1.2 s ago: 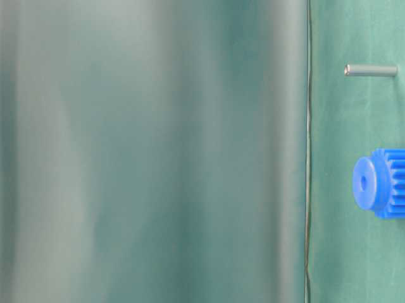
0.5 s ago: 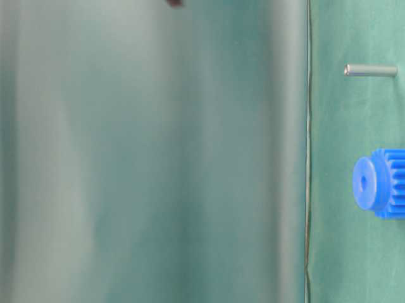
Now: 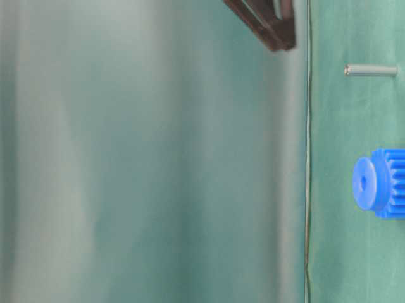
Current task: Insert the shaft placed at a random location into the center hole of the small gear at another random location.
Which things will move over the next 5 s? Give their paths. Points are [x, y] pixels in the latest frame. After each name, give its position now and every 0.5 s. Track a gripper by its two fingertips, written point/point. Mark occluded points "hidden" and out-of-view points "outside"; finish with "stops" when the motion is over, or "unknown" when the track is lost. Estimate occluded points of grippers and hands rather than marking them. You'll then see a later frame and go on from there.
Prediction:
silver metal shaft: [371, 70] [371, 70] [370, 70] [365, 71] [342, 75] [313, 87] [308, 110] [310, 169] [307, 186] [326, 185] [342, 185]
black robot gripper: [290, 49]/[277, 49] [339, 70]/[320, 66] [351, 76]/[338, 73] [347, 79]/[341, 77] [324, 83]/[318, 81] [294, 94]/[289, 92] [287, 116]/[283, 113] [288, 178]/[284, 174] [285, 195]/[281, 191] [304, 194]/[300, 190] [320, 196]/[315, 191]

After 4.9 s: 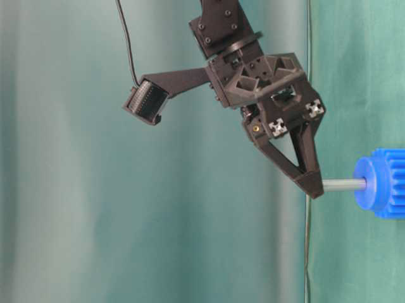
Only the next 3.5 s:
silver metal shaft: [340, 185] [351, 185] [373, 184] hidden hidden [380, 183] stops
black robot gripper: [318, 196]/[313, 191] [329, 196]/[324, 191] [352, 196]/[347, 191] [359, 195]/[353, 190] [367, 198]/[350, 187] [323, 198]/[308, 187] [277, 180]/[271, 175] [266, 163]/[262, 160]

